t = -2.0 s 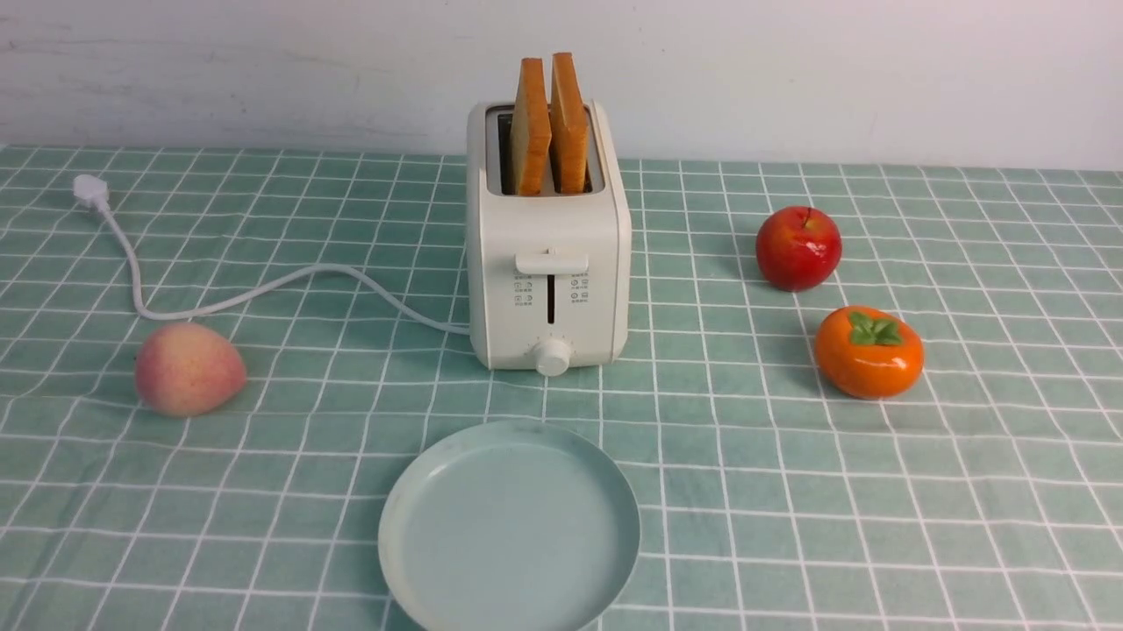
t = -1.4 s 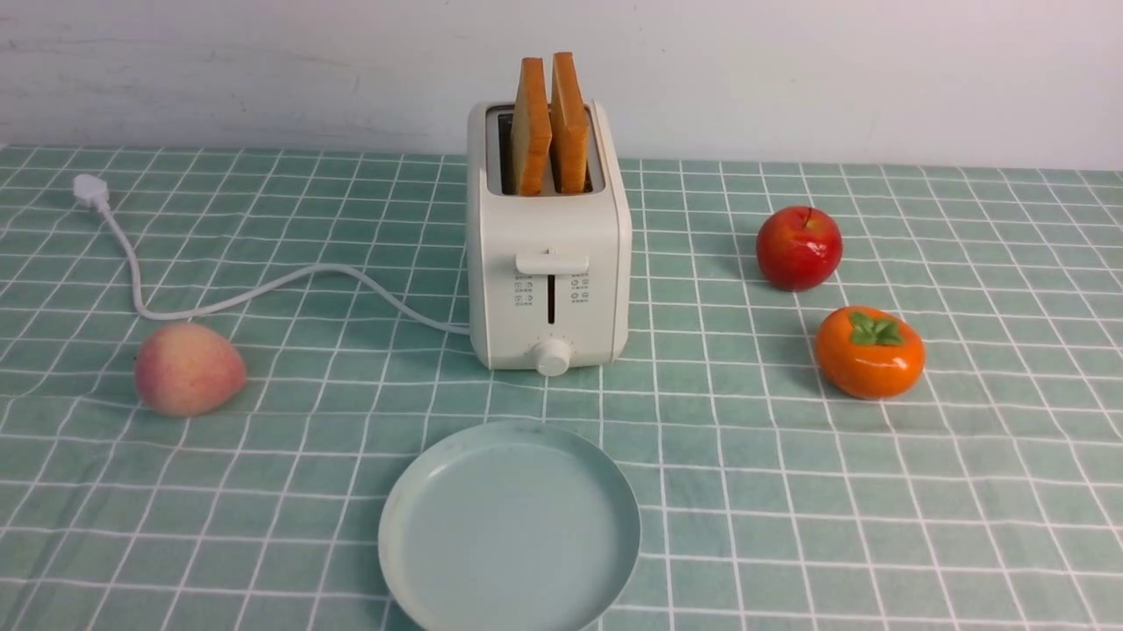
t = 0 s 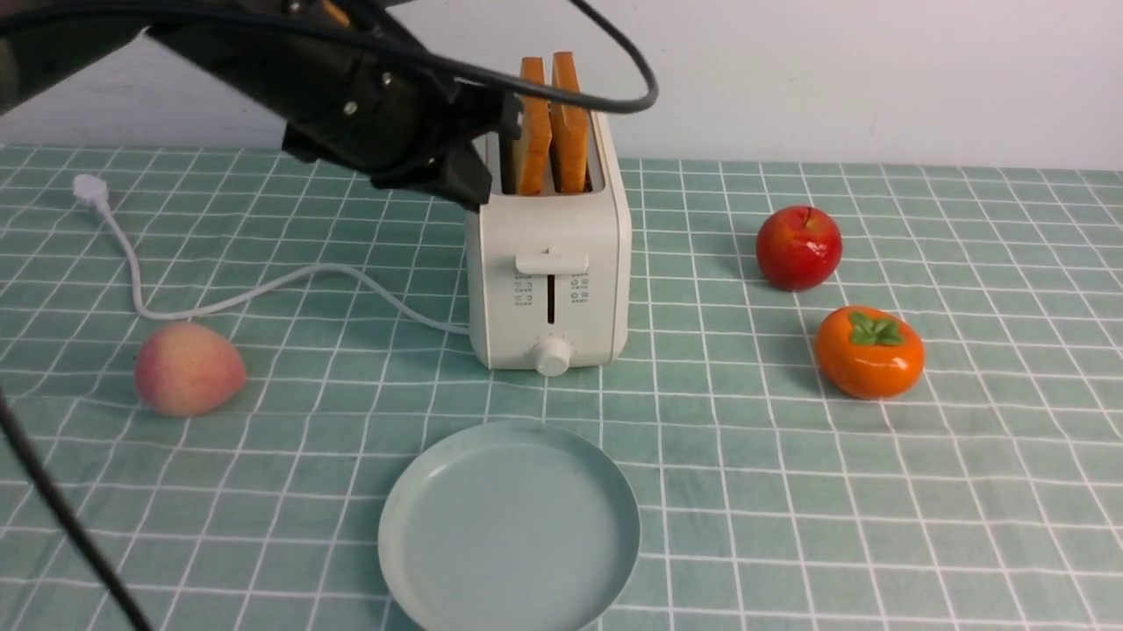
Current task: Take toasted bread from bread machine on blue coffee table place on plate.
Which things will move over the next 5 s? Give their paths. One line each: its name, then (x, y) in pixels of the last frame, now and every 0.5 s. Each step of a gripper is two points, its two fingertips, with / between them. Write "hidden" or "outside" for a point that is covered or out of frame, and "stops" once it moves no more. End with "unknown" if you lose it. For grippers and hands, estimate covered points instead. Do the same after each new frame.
toasted bread slice: (530, 135) (532, 135) (531, 136) (525, 161) (518, 271) (512, 382) (533, 459) (512, 508) (507, 531) stops
robot's left gripper: (485, 187)/(485, 187) (519, 122)/(558, 121) (523, 132)/(558, 135) (526, 133)/(533, 134) (470, 3)/(478, 3) (431, 216)/(439, 216) (498, 411)/(504, 408) (455, 492)/(494, 482) (316, 514)/(325, 513) (188, 511)/(188, 511) (106, 535)/(106, 535)
robot's right gripper: outside outside outside outside outside outside outside outside (997, 403)/(1036, 408) (722, 151)/(763, 152) (588, 100)/(646, 107)

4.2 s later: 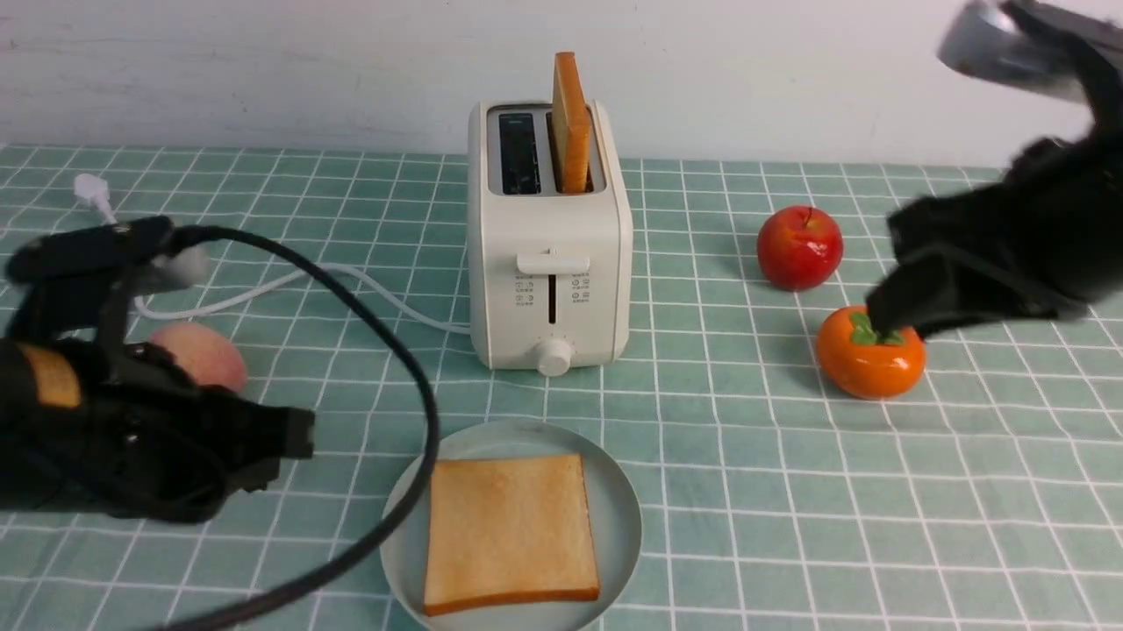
toasted bread slice: (570, 130) (570, 130) (572, 130) (579, 130) (721, 4) (605, 243) (516, 443) (532, 487) (537, 501) stops
robot's left gripper: (273, 462)/(273, 462) (132, 530)/(132, 530) (89, 532)/(89, 532) (84, 531)/(84, 531) (78, 525)/(78, 525) (76, 503)/(76, 503) (76, 508)/(76, 508) (74, 525)/(74, 525) (73, 538)/(73, 538) (78, 448)/(78, 448) (78, 446)/(78, 446)
robot's right gripper: (870, 309)/(909, 310) (653, 98)/(694, 102) (563, 115)/(630, 126) (571, 129)/(598, 131) outside (660, 197)/(674, 198) (543, 399)/(556, 403) (560, 444)/(603, 448) (813, 173)/(867, 163) outside outside

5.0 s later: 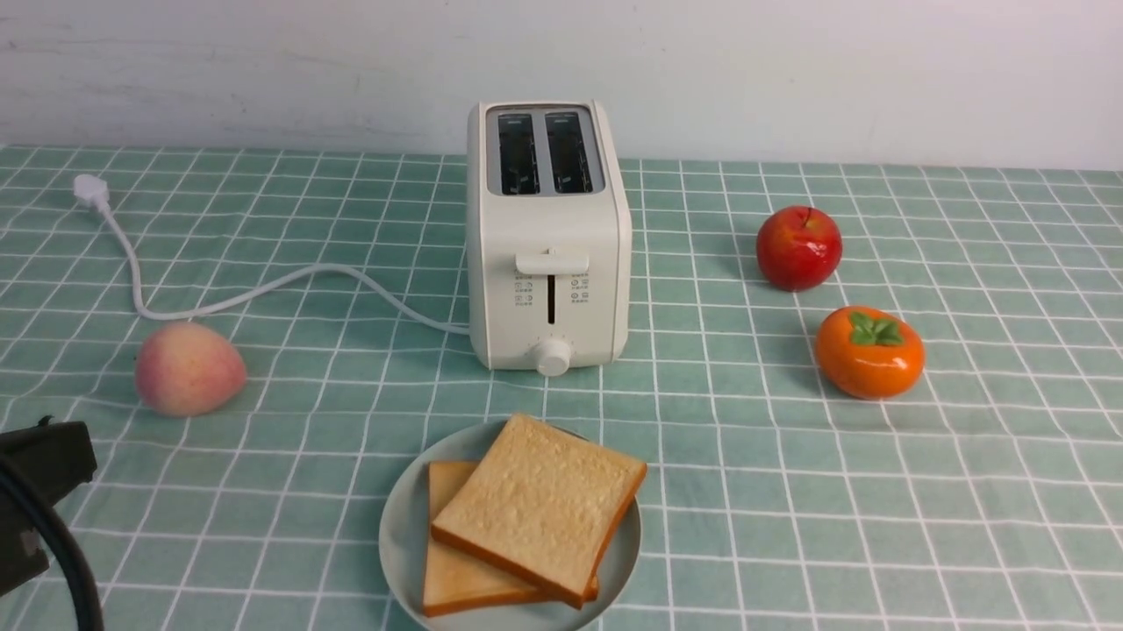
robot's left gripper: (78, 446)/(78, 446) (78, 450)/(78, 450) (47, 578)/(47, 578) outside stops

